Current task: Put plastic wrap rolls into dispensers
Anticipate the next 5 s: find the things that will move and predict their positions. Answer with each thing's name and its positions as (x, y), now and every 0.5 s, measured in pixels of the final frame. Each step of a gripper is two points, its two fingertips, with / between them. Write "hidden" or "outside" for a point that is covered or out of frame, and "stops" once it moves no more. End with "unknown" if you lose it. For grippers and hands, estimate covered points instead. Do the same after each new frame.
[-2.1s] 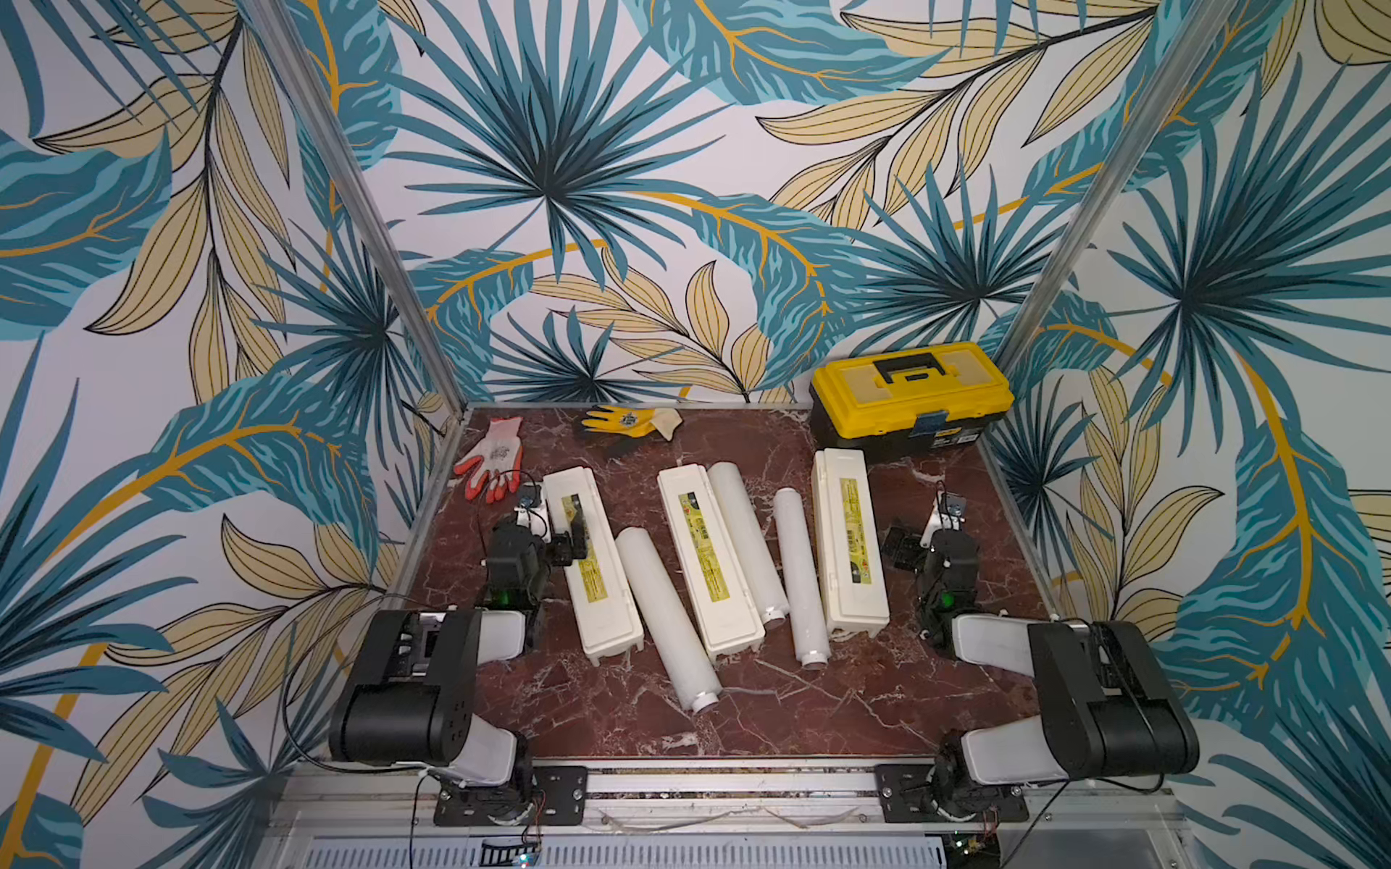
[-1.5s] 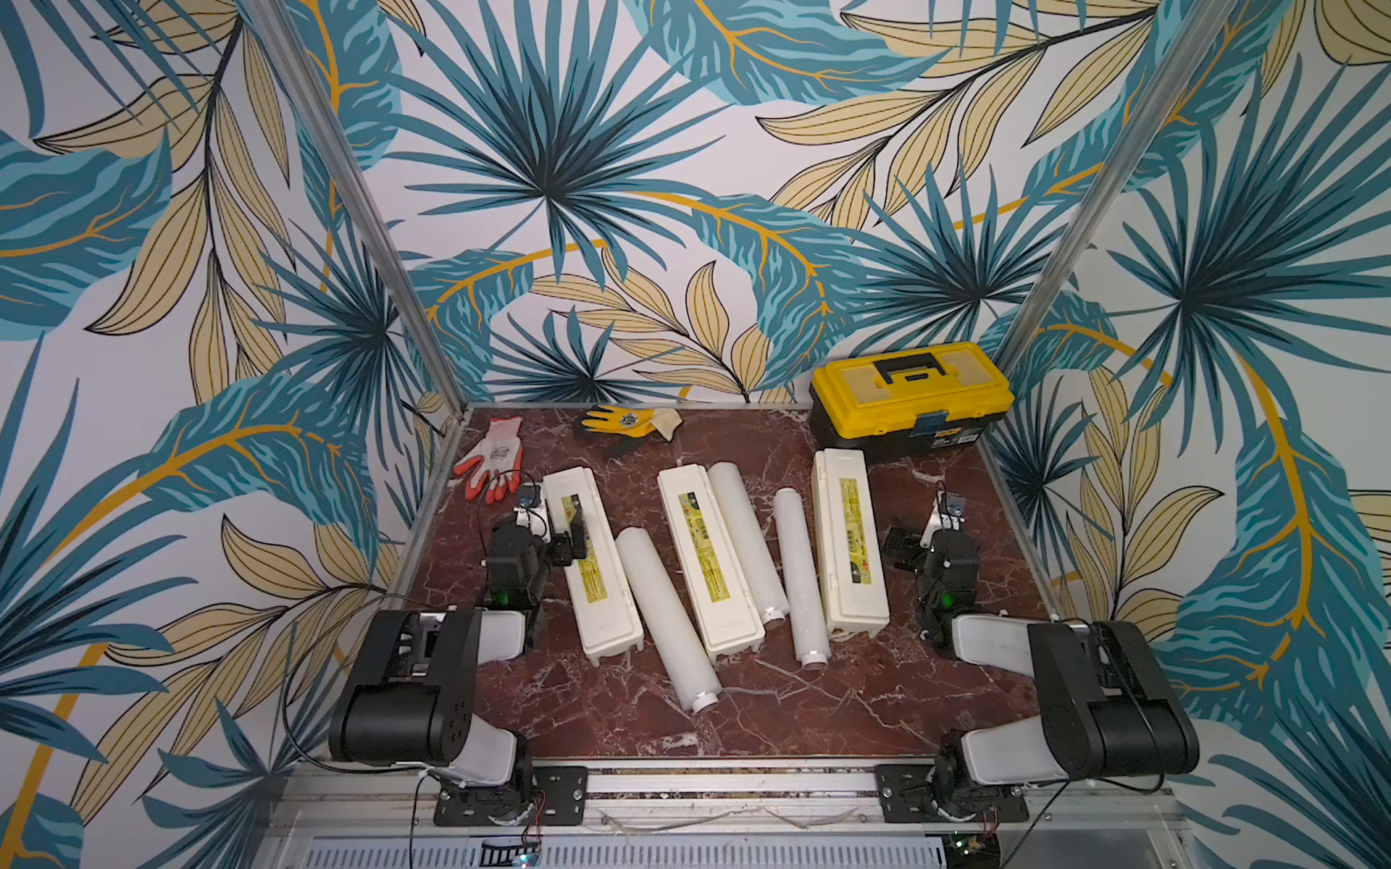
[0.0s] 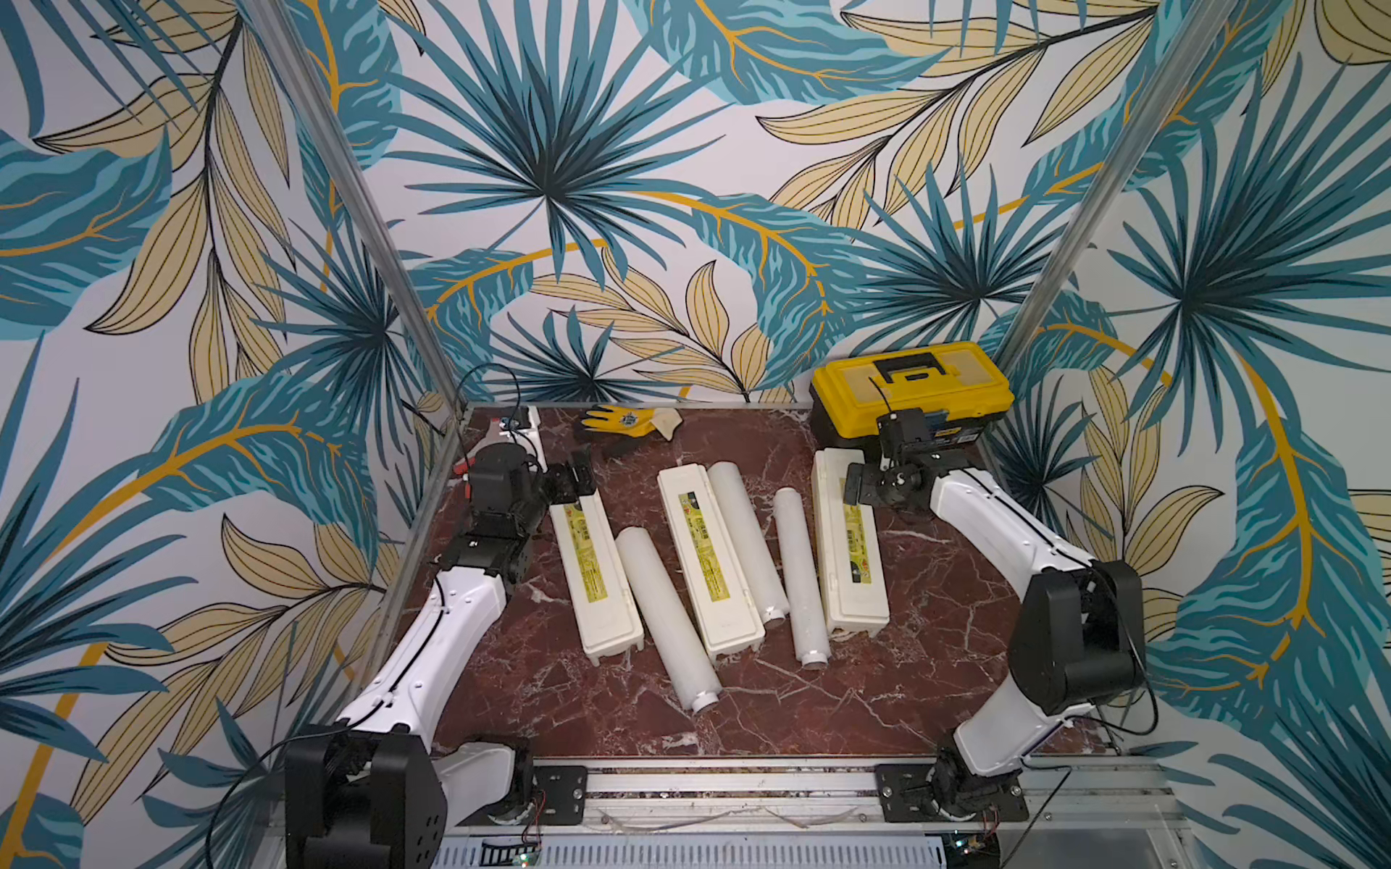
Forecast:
cream dispenser base: (850, 545) (850, 545) (853, 549) (857, 553) (861, 556) (845, 519) (825, 496) (812, 490) stops
cream dispenser lid with yellow label: (850, 539) (850, 539) (857, 542) (864, 546) (872, 550) (868, 514) (854, 489) (842, 482) stops
robot's left gripper: (533, 455)/(589, 449) (551, 465)/(605, 461) (559, 473)/(612, 470) (563, 471)/(615, 469) (576, 468)/(626, 465) (684, 424)/(722, 426) (752, 401)/(771, 410) (768, 405)/(781, 417) (785, 416)/(797, 426) (793, 408)/(811, 418) (794, 413)/(823, 420)
robot's right gripper: (853, 490)/(908, 500) (826, 493)/(877, 500) (818, 514)/(863, 509) (823, 525)/(870, 515) (824, 525)/(866, 517) (830, 478)/(870, 471) (805, 456)/(826, 451) (802, 444)/(811, 441) (803, 447)/(810, 446) (805, 443)/(813, 442) (812, 444)/(822, 447)

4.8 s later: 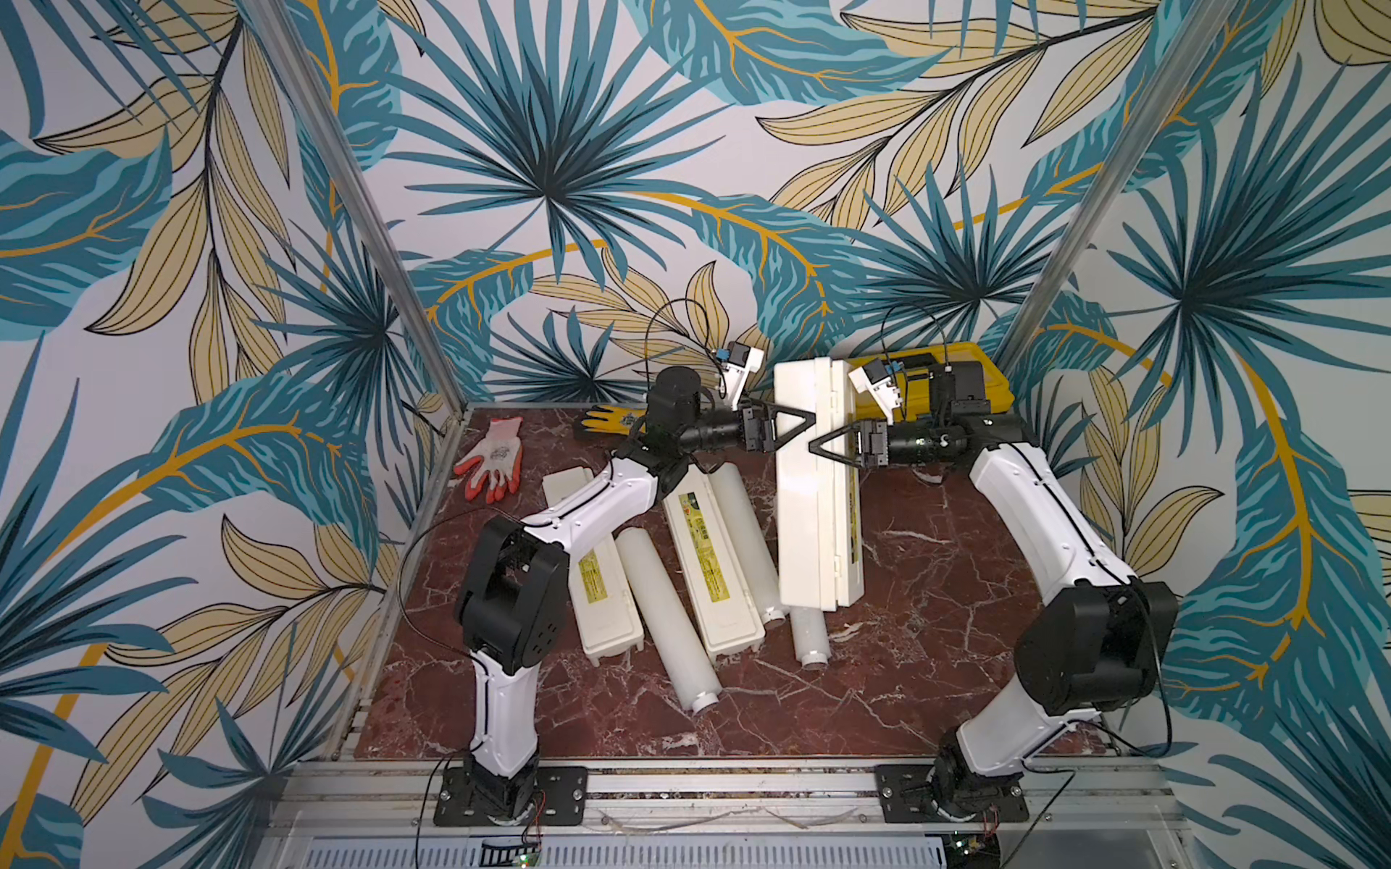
cream dispenser lid with yellow label: (841, 480) (850, 487) (852, 491) (845, 492) (839, 493) (832, 499) stops
robot's left gripper: (792, 414)/(816, 422) (796, 422)/(826, 429) (799, 434)/(825, 444) (810, 428)/(826, 435) (822, 425)/(832, 433) (808, 429)/(822, 441) (800, 430)/(812, 442) (795, 435)/(806, 445) stops
robot's right gripper: (808, 446)/(817, 446) (813, 449)/(825, 454) (814, 454)/(825, 459) (815, 455)/(819, 455) (810, 459)/(807, 453) (802, 462)/(800, 460) stops

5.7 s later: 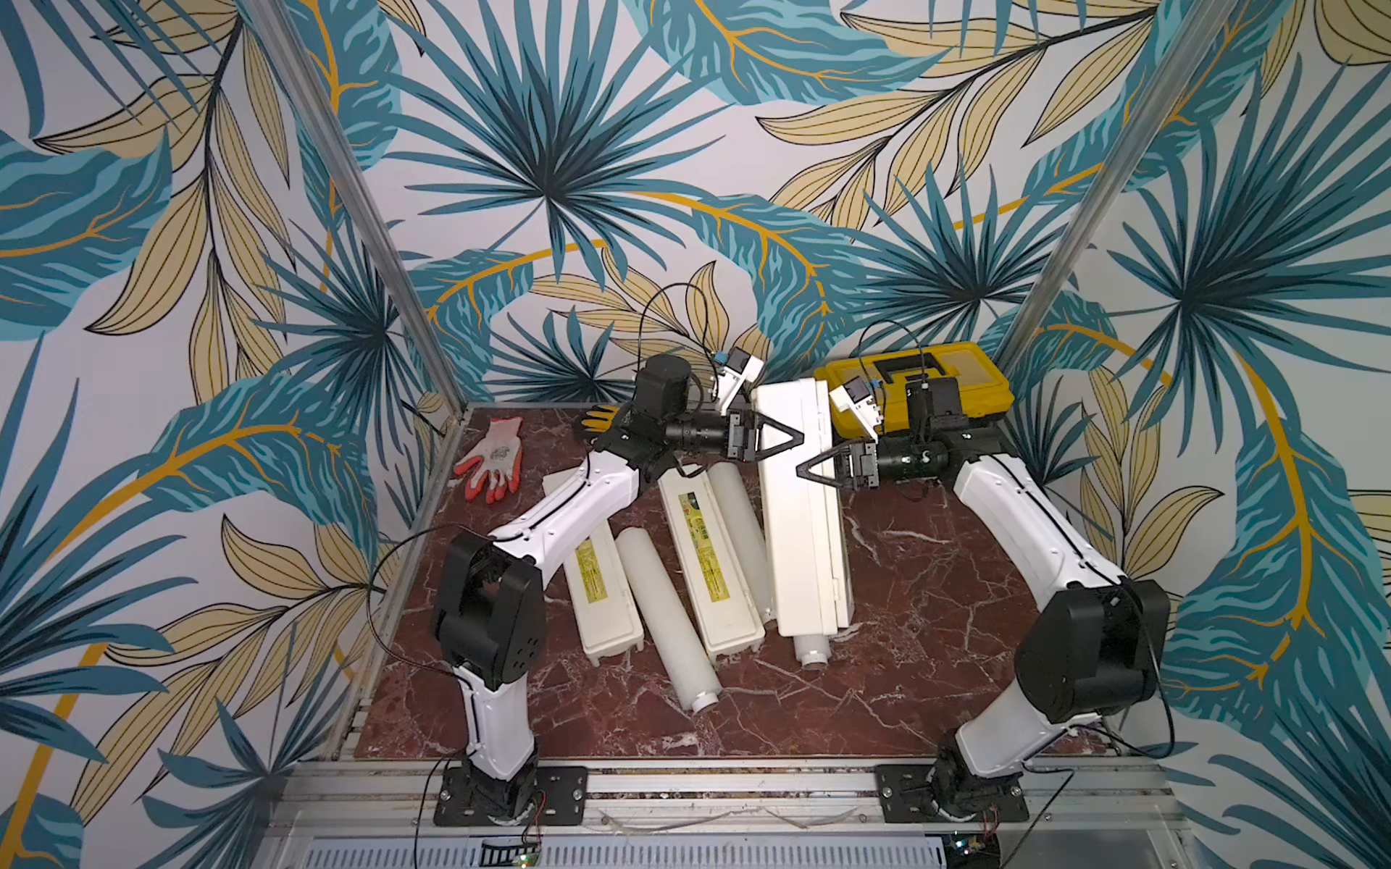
cream dispenser base: (802, 508) (805, 507) (805, 506) (802, 510) (797, 514) (791, 518) (785, 528) (780, 540) (780, 549) (781, 557) (780, 563)
cream dispenser lid with yellow label: (828, 506) (834, 505) (837, 506) (836, 510) (834, 513) (831, 516) (827, 525) (823, 536) (822, 545) (822, 553) (816, 559)
robot's left gripper: (782, 433)/(801, 438) (786, 436)/(810, 438) (793, 438)/(822, 440) (784, 445)/(820, 442) (782, 455)/(815, 450) (775, 457)/(811, 450) (764, 466)/(803, 461) (758, 485)/(790, 479) (755, 499)/(784, 493) stops
robot's right gripper: (797, 470)/(797, 465) (802, 468)/(802, 464) (801, 468)/(806, 469) (800, 467)/(808, 473) (797, 474)/(808, 483) (794, 474)/(805, 485) (789, 482)/(801, 494) (785, 498)/(804, 512) (785, 509)/(807, 524) (790, 512)/(815, 524) (795, 512)/(821, 522)

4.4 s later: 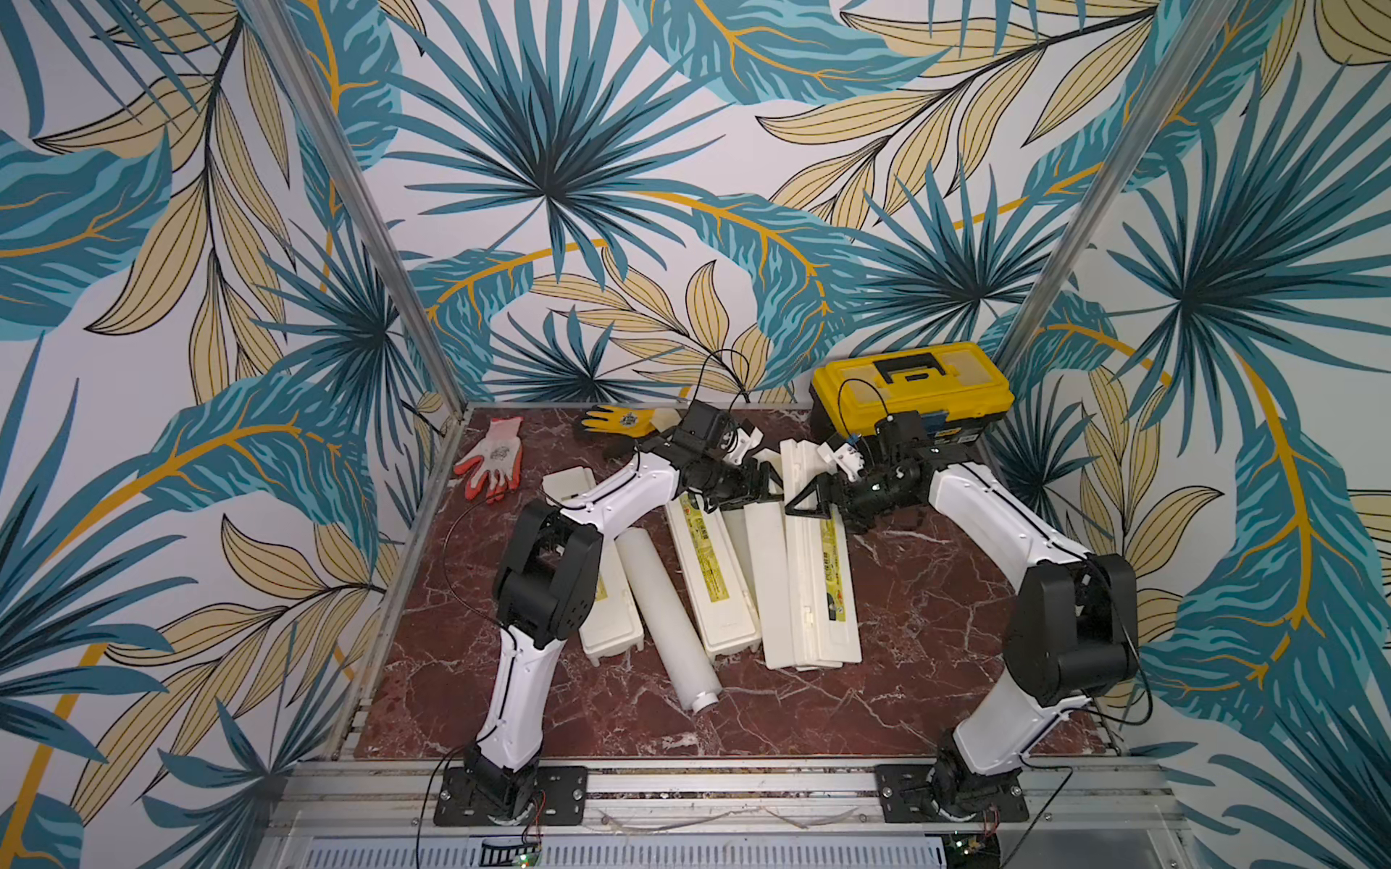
cream dispenser base: (780, 556) (782, 561) (776, 567) (774, 567) (776, 567) (776, 565) (778, 558) (783, 549) (801, 546) (819, 542) (827, 539)
cream dispenser lid with yellow label: (822, 552) (820, 557) (805, 564) (804, 567) (812, 565) (870, 536) (890, 554) (895, 584) (910, 584) (924, 584) (928, 584)
slim white plastic wrap roll: hidden hidden (817, 574) (840, 574) (853, 572) (846, 573) (842, 574) stops
robot's left gripper: (759, 501)/(786, 494) (765, 504)/(789, 496) (757, 512)/(781, 504) (759, 513)/(783, 505) (757, 510)/(781, 502) (755, 507)/(778, 499) (758, 496)/(782, 490) (763, 483)/(786, 478) (787, 470)/(809, 465) (806, 476)/(828, 470) (809, 475)/(830, 468)
robot's right gripper: (789, 510)/(813, 522) (795, 515)/(821, 525) (789, 507)/(818, 518) (772, 523)/(803, 531) (777, 524)/(805, 529) (821, 492)/(859, 497) (883, 533)/(929, 534) (844, 555)/(886, 552) (886, 541)/(931, 540) (895, 539)/(949, 540) (859, 513)/(892, 517)

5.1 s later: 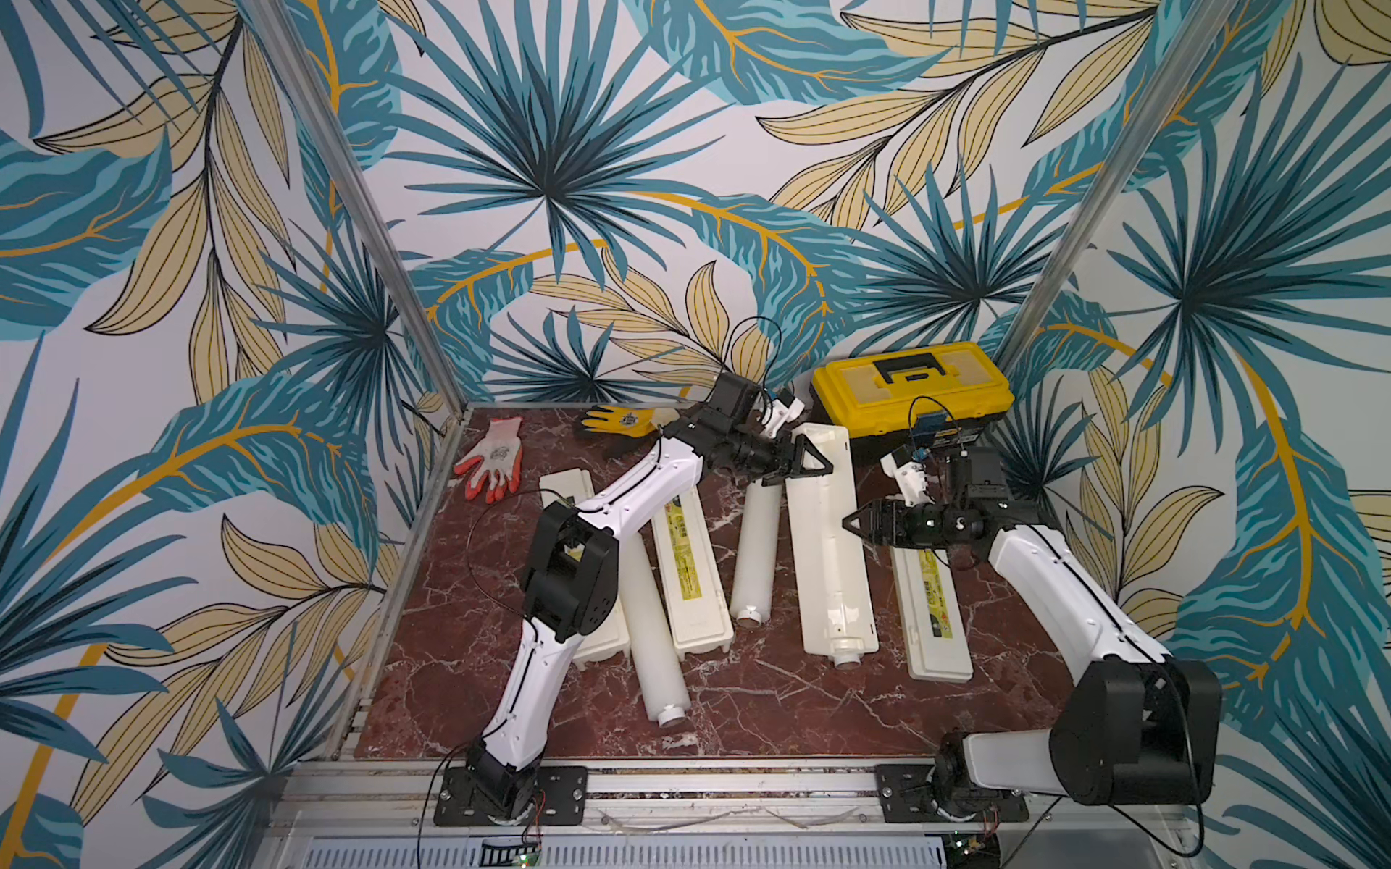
cream dispenser base: (828, 539) (831, 540) (860, 544) (906, 550) (865, 558) (854, 563) stops
slim white plastic wrap roll: (832, 574) (834, 574) (835, 574) (835, 574) (817, 576) (809, 576) (812, 576) (813, 576) (809, 576) (798, 576) (822, 570)
robot's left gripper: (809, 475)/(831, 468) (812, 477)/(834, 470) (805, 470)/(840, 462) (754, 425)/(797, 428) (705, 452)/(749, 450) (685, 454)/(729, 450) (680, 452)/(724, 448) (678, 459)/(722, 454) (676, 460)/(721, 455) (677, 463)/(722, 458) (694, 478)/(737, 473)
robot's right gripper: (844, 523)/(871, 526) (838, 525)/(844, 526) (872, 528)/(873, 528) (921, 540)/(923, 540) (879, 548)/(880, 548) (848, 545)/(893, 544) (813, 533)/(856, 530) (792, 559)/(825, 556) (783, 568)/(819, 565) (780, 560)/(809, 558) (833, 501)/(865, 500)

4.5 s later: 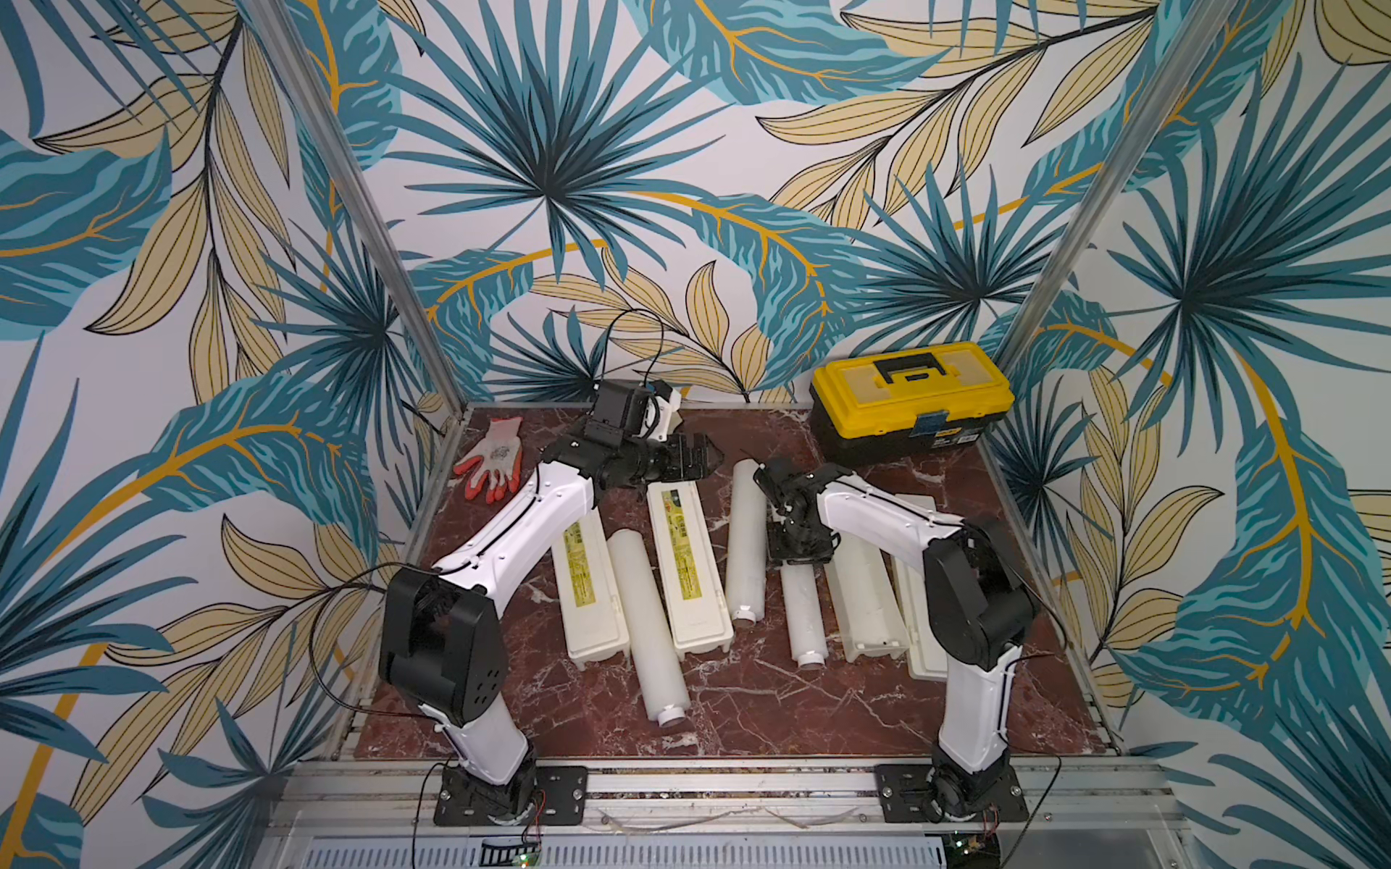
cream dispenser lid with yellow label: (928, 584) (928, 584) (928, 584) (928, 584) (928, 584) (928, 584) (928, 584) (928, 584) (925, 584) (926, 572) (905, 552)
slim white plastic wrap roll: (798, 576) (822, 570) (847, 565) stops
robot's left gripper: (677, 463)/(722, 458) (694, 478)/(737, 473) (699, 481)/(742, 476) (699, 481)/(742, 477) (699, 487)/(742, 482) (706, 480)/(749, 476) (713, 467)/(758, 464) (690, 450)/(731, 448) (692, 454)/(731, 451) (694, 454)/(733, 451) (709, 437)/(747, 435)
robot's right gripper: (780, 560)/(809, 558) (833, 501)/(865, 500) (835, 532)/(865, 529) (827, 559)/(856, 558) (812, 560)/(850, 561) (816, 535)/(869, 535) (893, 518)/(950, 524) (888, 538)/(941, 544) (889, 550)/(942, 555) (891, 553)/(938, 559) (882, 505)/(932, 512)

